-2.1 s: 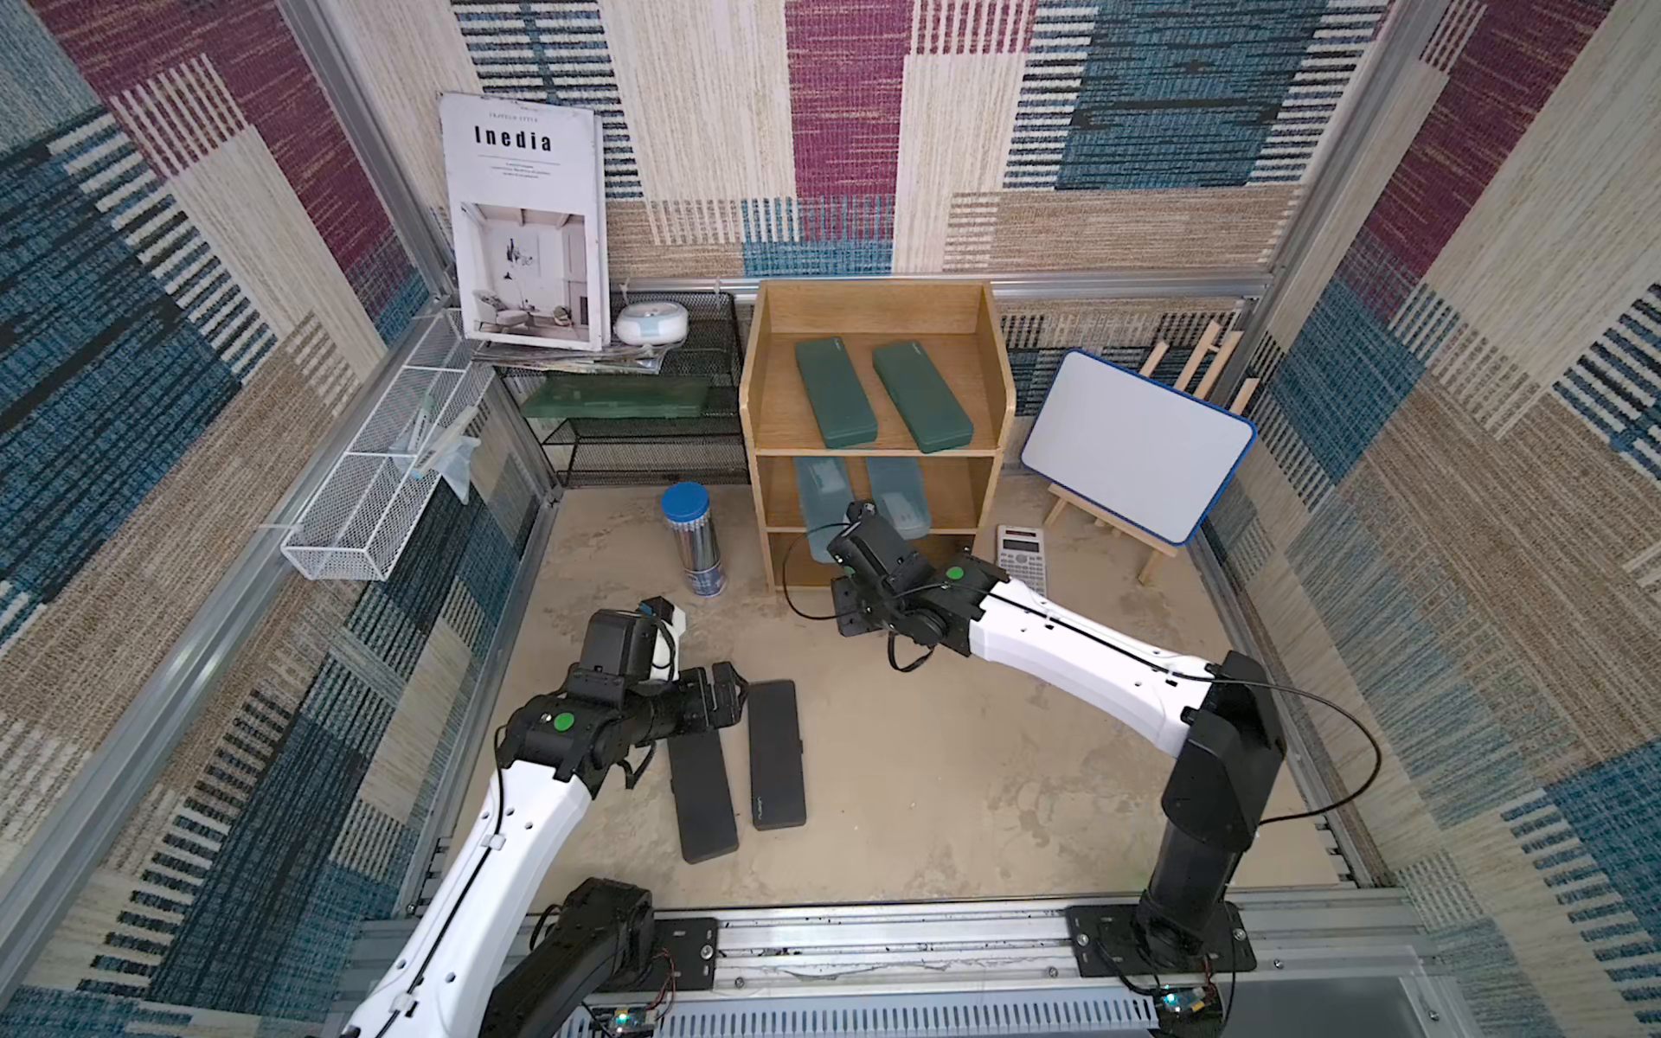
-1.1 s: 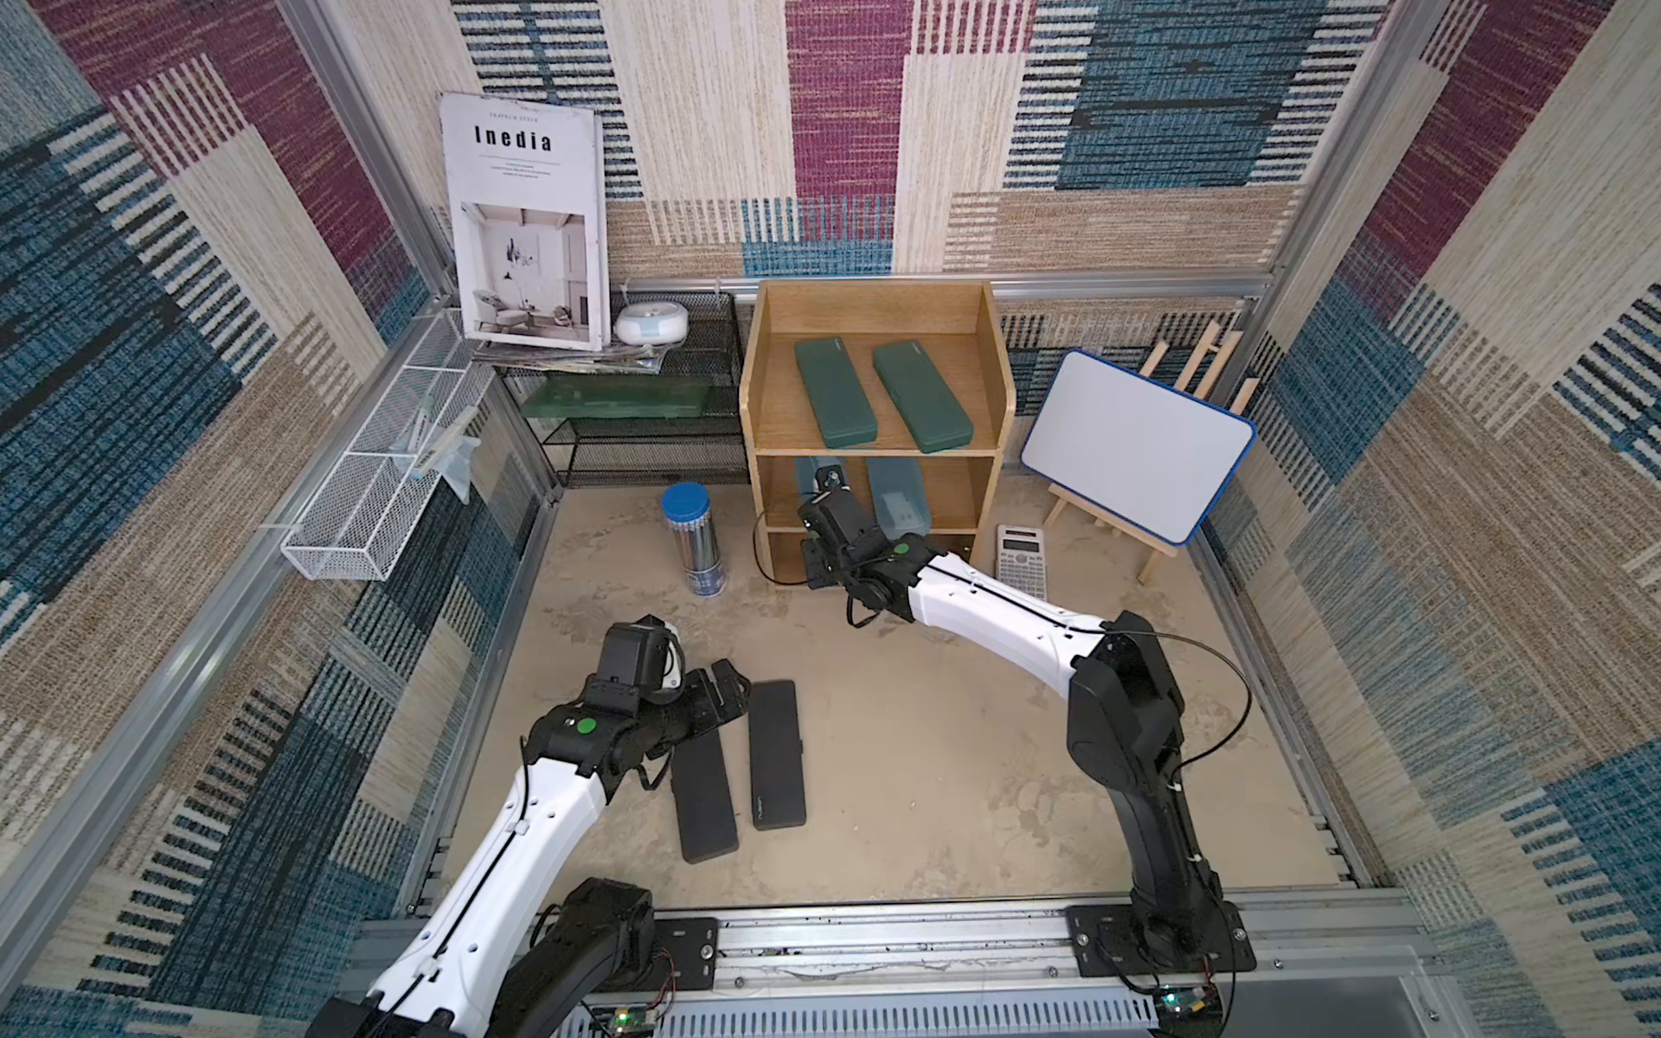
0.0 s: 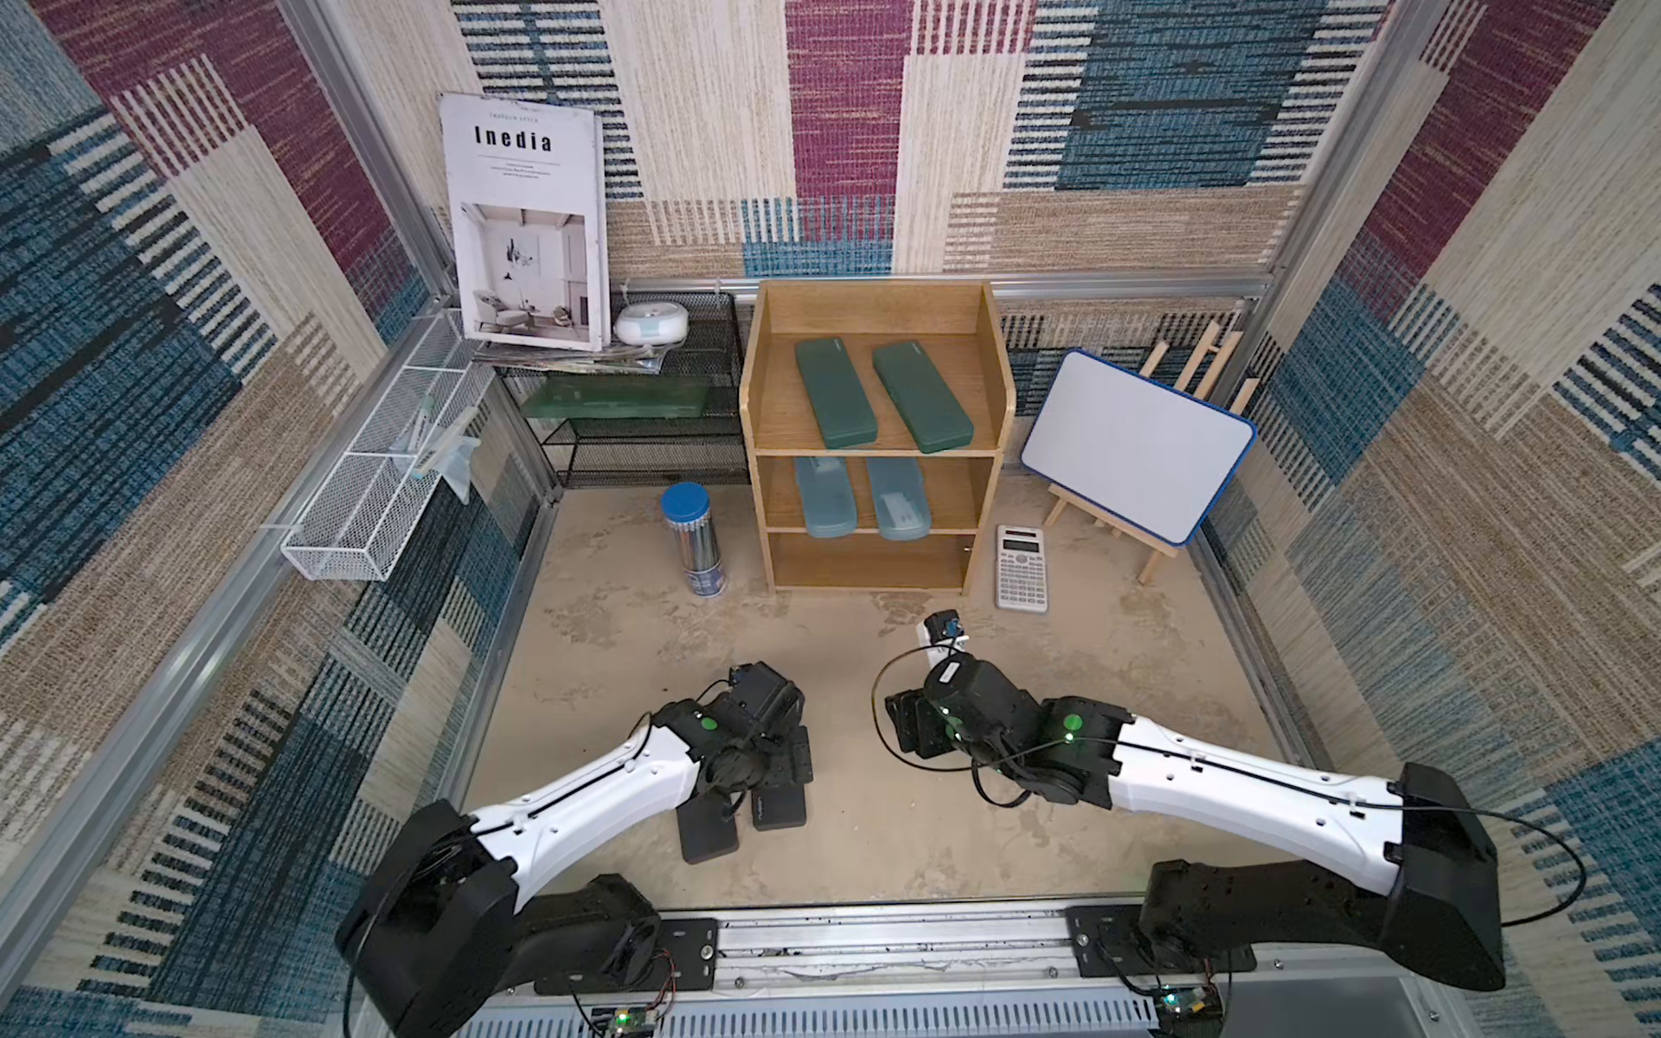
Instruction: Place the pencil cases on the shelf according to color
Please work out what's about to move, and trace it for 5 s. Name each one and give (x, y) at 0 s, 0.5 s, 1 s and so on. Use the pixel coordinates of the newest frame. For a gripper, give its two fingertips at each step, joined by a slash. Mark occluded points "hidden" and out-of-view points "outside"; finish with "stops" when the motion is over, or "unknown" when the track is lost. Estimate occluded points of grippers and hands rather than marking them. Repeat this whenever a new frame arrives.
black pencil case: (776, 753) (863, 737) (875, 734) (870, 732) (869, 732) (879, 710) (904, 642) (921, 617) (924, 612) stops
robot's left gripper: (736, 774)/(803, 762) (838, 761)/(904, 764) (779, 731)/(853, 728) (658, 776)/(731, 752) (657, 788)/(729, 762) (659, 783)/(730, 758) (666, 768)/(739, 746) (669, 769)/(740, 749) (659, 783)/(731, 761) (658, 795)/(730, 772) (668, 796)/(738, 774)
robot's right gripper: (887, 703)/(936, 689) (940, 711)/(991, 706) (926, 723)/(987, 714) (875, 774)/(935, 752) (870, 798)/(927, 772) (879, 784)/(922, 767) (890, 691)/(937, 686) (905, 654)/(951, 652) (908, 639)/(963, 639) (935, 693)/(958, 693) (918, 669)/(941, 669)

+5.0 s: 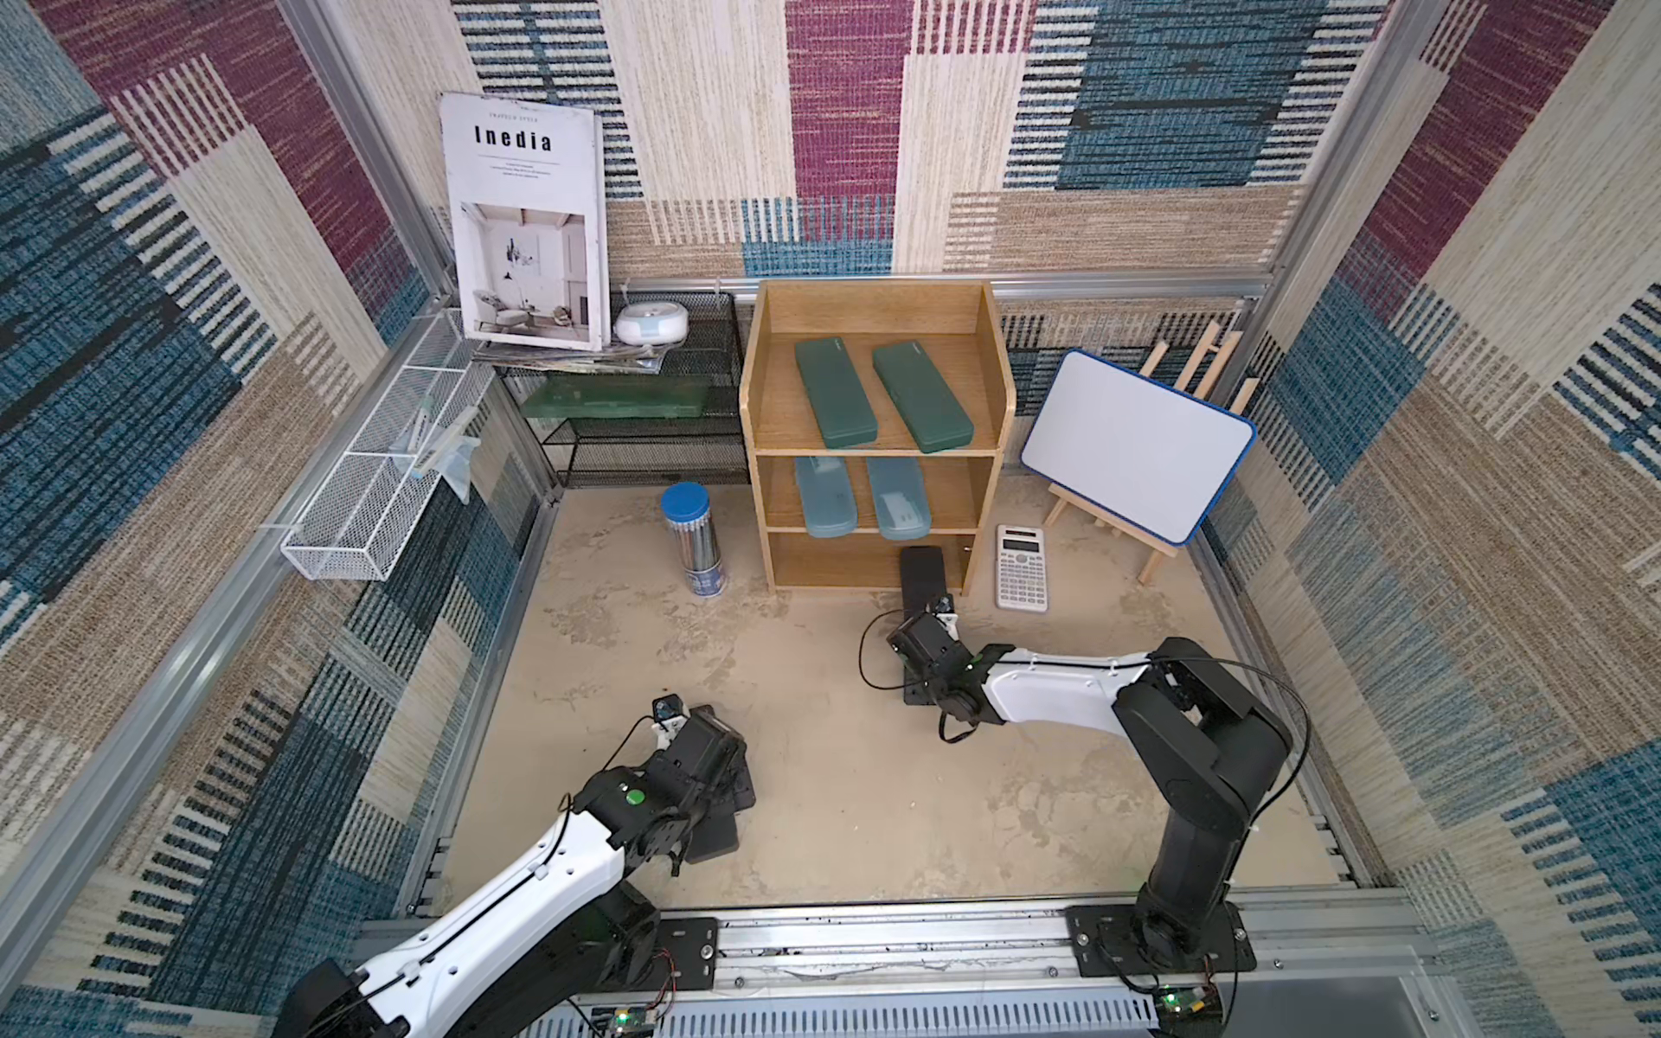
black pencil case: (924, 605) (922, 580) stops
black pencil case: (701, 784) (701, 784) (701, 784) (701, 784) (746, 758) (807, 721) (805, 721) (805, 721) (837, 699) (842, 637) (830, 588)
robot's left gripper: (668, 796)/(738, 774) (667, 798)/(738, 775) (663, 798)/(734, 775) (676, 802)/(745, 777) (745, 780)/(812, 760) (759, 716)/(827, 695) (659, 765)/(727, 733) (649, 774)/(718, 741) (650, 776)/(718, 743) (658, 771)/(725, 739) (666, 774)/(731, 740)
robot's right gripper: (918, 671)/(941, 672) (913, 631)/(936, 632) (913, 615)/(936, 615) (925, 640)/(961, 639) (929, 700)/(975, 696) (885, 734)/(939, 724) (826, 755)/(880, 722) (823, 776)/(868, 737) (851, 763)/(890, 737) (837, 688)/(884, 677) (812, 633)/(857, 631)

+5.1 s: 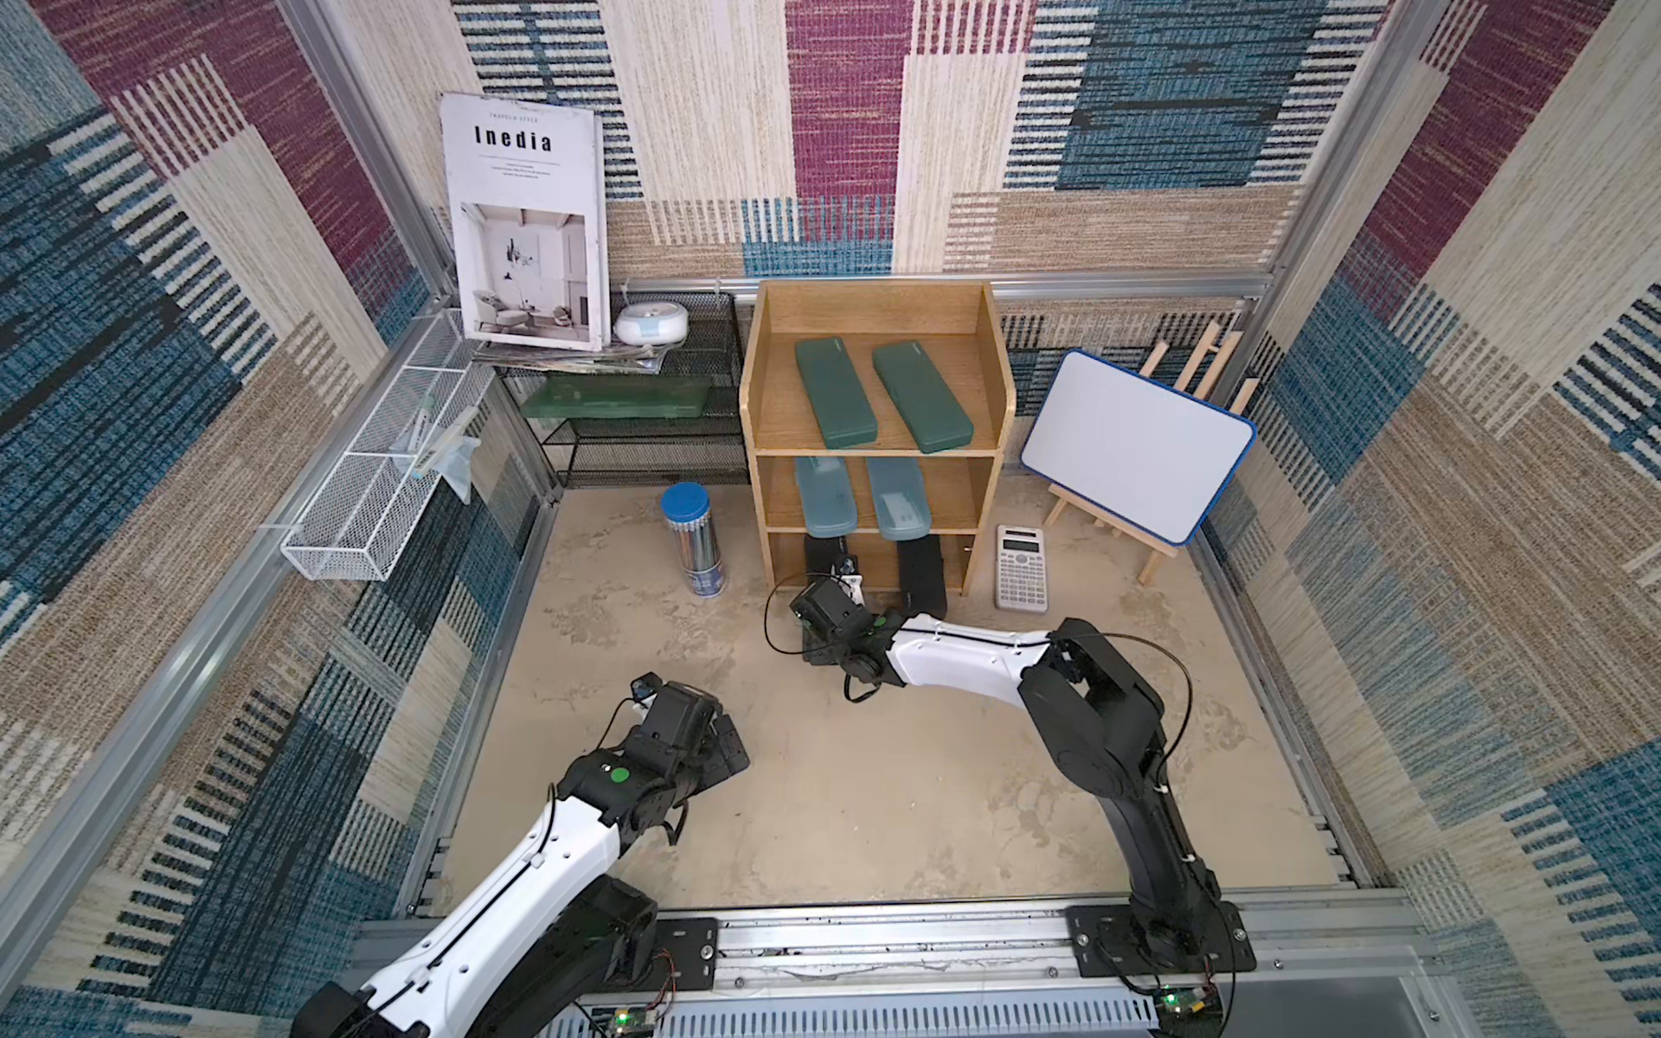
robot's left gripper: (669, 774)/(733, 741) (661, 767)/(729, 736) (666, 759)/(734, 730) (666, 761)/(734, 732) (668, 753)/(735, 724) (669, 746)/(736, 717) (655, 736)/(724, 707) (624, 709)/(697, 684) (579, 681)/(650, 658) (581, 665)/(650, 644) (603, 632)/(671, 618)
robot's right gripper: (812, 631)/(856, 630) (827, 635)/(882, 632) (838, 683)/(887, 675) (835, 676)/(860, 672) (828, 633)/(852, 631) (821, 616)/(844, 614) (811, 620)/(855, 615) (885, 641)/(954, 632) (1052, 601)/(1129, 610) (1143, 606)/(1218, 632) (1137, 612)/(1208, 638)

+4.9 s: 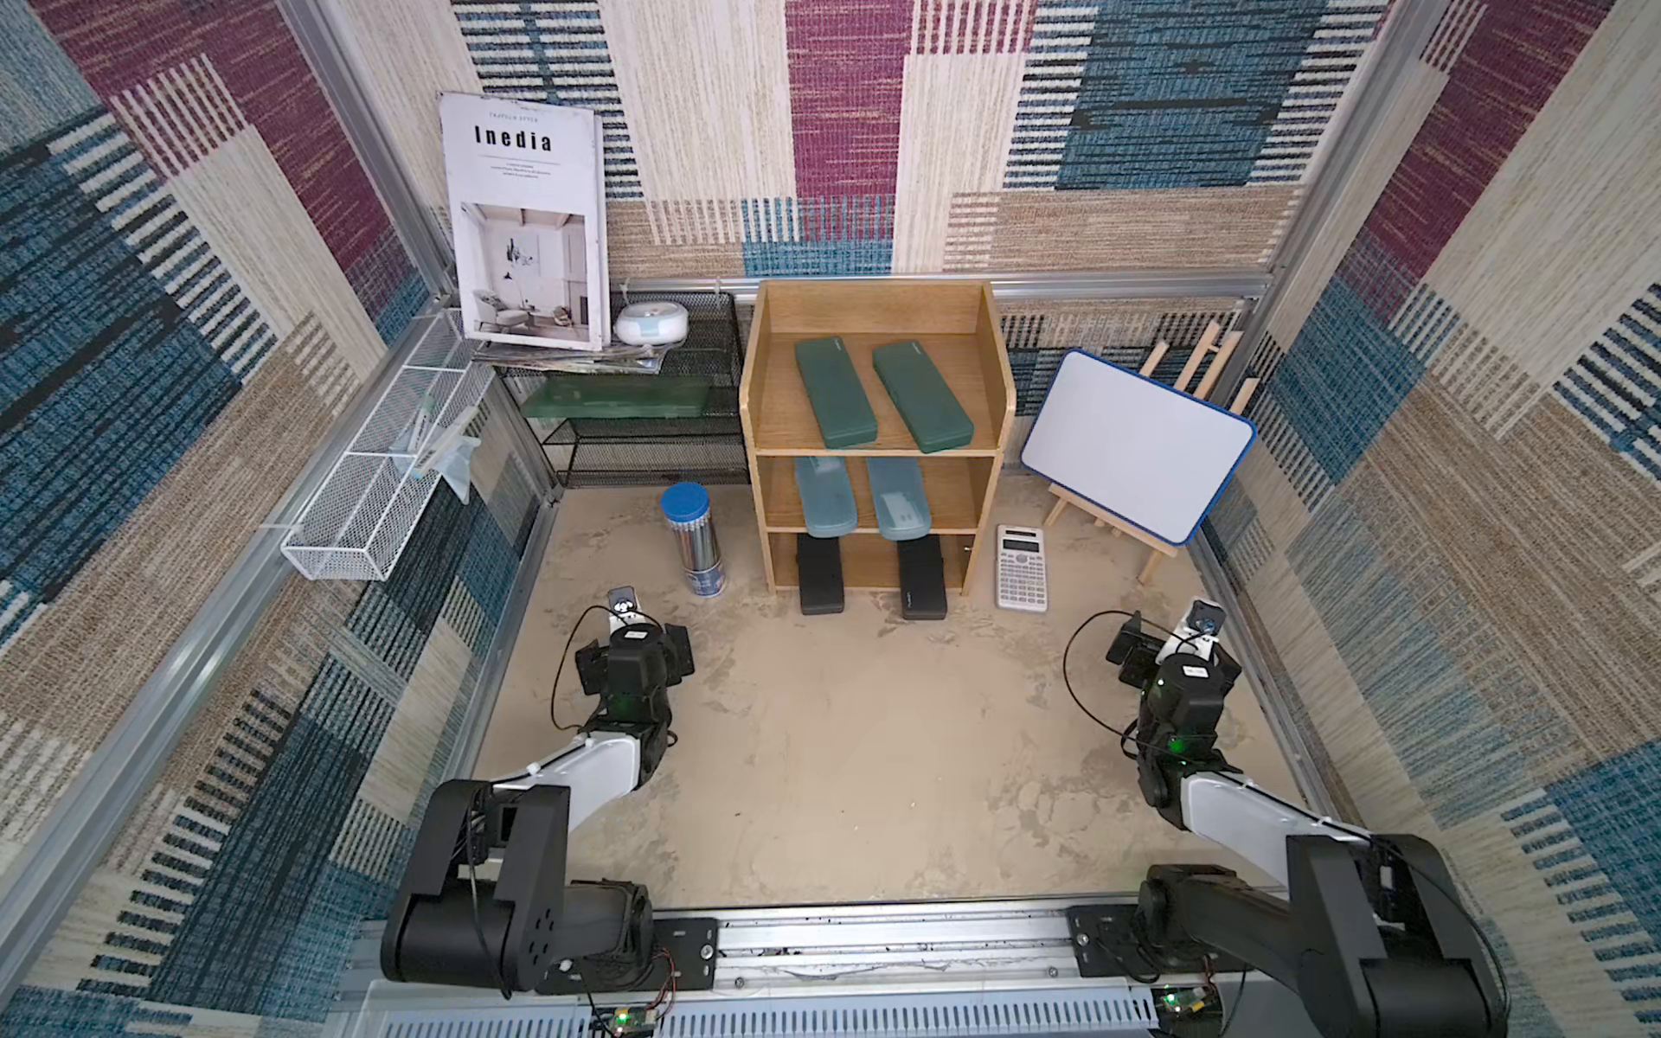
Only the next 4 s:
robot's left gripper: (598, 644)/(667, 628) (615, 633)/(682, 624) (620, 633)/(686, 625) (621, 631)/(687, 623) stops
robot's right gripper: (1139, 614)/(1210, 640) (1122, 601)/(1191, 622) (1086, 606)/(1153, 612) (1084, 606)/(1151, 610) stops

